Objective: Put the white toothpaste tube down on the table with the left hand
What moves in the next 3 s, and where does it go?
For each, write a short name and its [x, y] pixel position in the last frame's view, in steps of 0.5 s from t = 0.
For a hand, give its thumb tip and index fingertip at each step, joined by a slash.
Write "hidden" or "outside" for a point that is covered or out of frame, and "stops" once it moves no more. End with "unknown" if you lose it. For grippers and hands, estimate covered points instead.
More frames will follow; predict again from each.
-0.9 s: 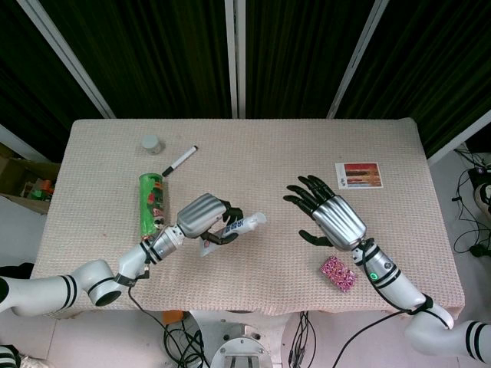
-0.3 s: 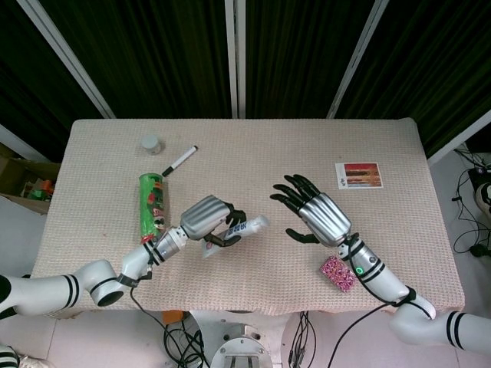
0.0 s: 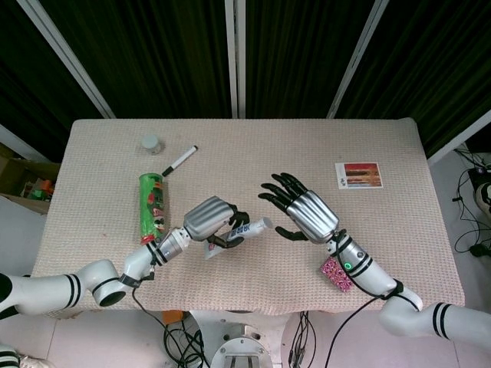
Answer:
white toothpaste tube: [237, 235] [240, 238] [241, 238] [237, 236] [227, 227] [223, 215] [232, 212]
left robot hand: [243, 238]/[245, 225] [245, 241]/[249, 226] [247, 243]/[250, 227] [242, 240]/[245, 224] [232, 231]/[236, 215] [229, 217]/[236, 200] [236, 210]/[248, 193]
right robot hand: [275, 228]/[258, 195] [272, 226]/[252, 192] [264, 223]/[244, 190] [270, 220]/[252, 187] [297, 218]/[284, 182] [326, 217]/[319, 180] [337, 219]/[332, 181]

